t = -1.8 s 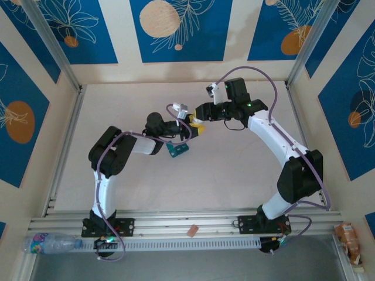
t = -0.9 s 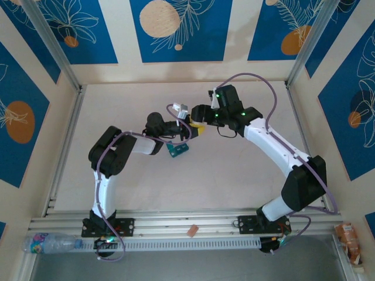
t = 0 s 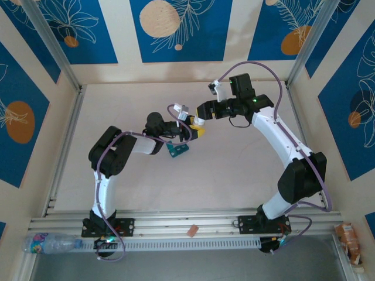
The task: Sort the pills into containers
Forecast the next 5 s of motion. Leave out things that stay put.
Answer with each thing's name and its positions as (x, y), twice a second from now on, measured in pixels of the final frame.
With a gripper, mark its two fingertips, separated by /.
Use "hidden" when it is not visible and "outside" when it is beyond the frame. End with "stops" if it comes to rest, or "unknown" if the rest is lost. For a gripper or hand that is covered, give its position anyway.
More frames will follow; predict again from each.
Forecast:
robot's right gripper: (201, 108)/(211, 106) (201, 111)/(209, 110) (201, 111)/(207, 111) (201, 108)/(208, 110) (204, 104)/(217, 108) (207, 100)/(221, 101) (199, 109)/(213, 106) (198, 112)/(212, 109) (201, 111)/(209, 109) stops

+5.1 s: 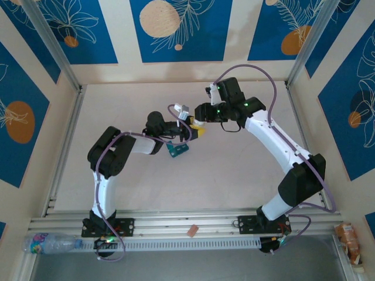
white pill bottle with orange label: (198, 125) (198, 125) (198, 125) (198, 125) (198, 125) (199, 124) (202, 124) (209, 126) (215, 128) (224, 130) (229, 134)
white bottle cap: (199, 119) (199, 119) (199, 119) (199, 119) (199, 120) (201, 118) (204, 118) (211, 120) (218, 122) (226, 125) (230, 129)
robot's left gripper: (206, 122)/(207, 128) (207, 121)/(208, 127) (207, 121)/(208, 127) (207, 122)/(207, 128) (207, 123)/(207, 129) (208, 122)/(208, 128) (208, 121)/(208, 127) (206, 117)/(208, 131) (199, 116)/(204, 132) (187, 113)/(197, 129) (171, 117)/(187, 130)
robot's right gripper: (202, 109)/(210, 109) (203, 107)/(217, 106) (201, 110)/(210, 109) (201, 110)/(207, 110) (201, 109)/(210, 110) (204, 108)/(217, 108) (201, 111)/(209, 111) (203, 109)/(209, 109) (222, 114)/(228, 115) (233, 120)/(240, 122) (237, 121)/(244, 123)

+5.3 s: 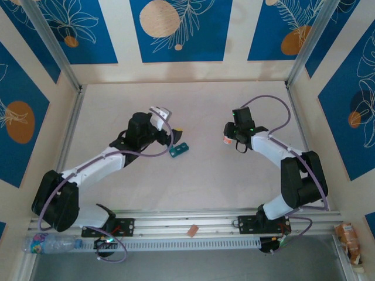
robot's left gripper: (162, 115)/(180, 126) (148, 114)/(169, 120) (144, 116)/(166, 120) (141, 118)/(163, 121) (138, 117)/(156, 118) (150, 123)/(151, 123) (158, 126)/(158, 126) (162, 131)/(162, 132) (165, 135)/(165, 135) (167, 138)/(168, 138) (171, 143)/(171, 143)
robot's right gripper: (236, 125)/(242, 127) (230, 128)/(237, 130) (226, 130)/(241, 133) (215, 115)/(231, 117) (188, 132)/(202, 131) (187, 140)/(200, 138) stops

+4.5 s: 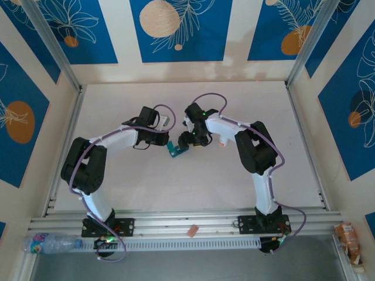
robot's left gripper: (167, 138)/(168, 138) (171, 143)/(171, 143) (174, 148)/(174, 148) (175, 151)/(176, 151) (175, 151)/(176, 151) (175, 149)/(176, 149) (159, 121)/(165, 123) (124, 120)/(147, 122) (108, 124)/(131, 124) (111, 132)/(133, 133) (116, 133)/(136, 136)
robot's right gripper: (187, 143)/(199, 141) (187, 143)/(199, 141) (187, 143)/(199, 141) (187, 143)/(199, 141) (187, 143)/(199, 141) (187, 143)/(199, 141) (191, 122)/(204, 122) (224, 103)/(243, 108) (255, 115)/(275, 126) (262, 120)/(283, 129) (258, 128)/(278, 135)

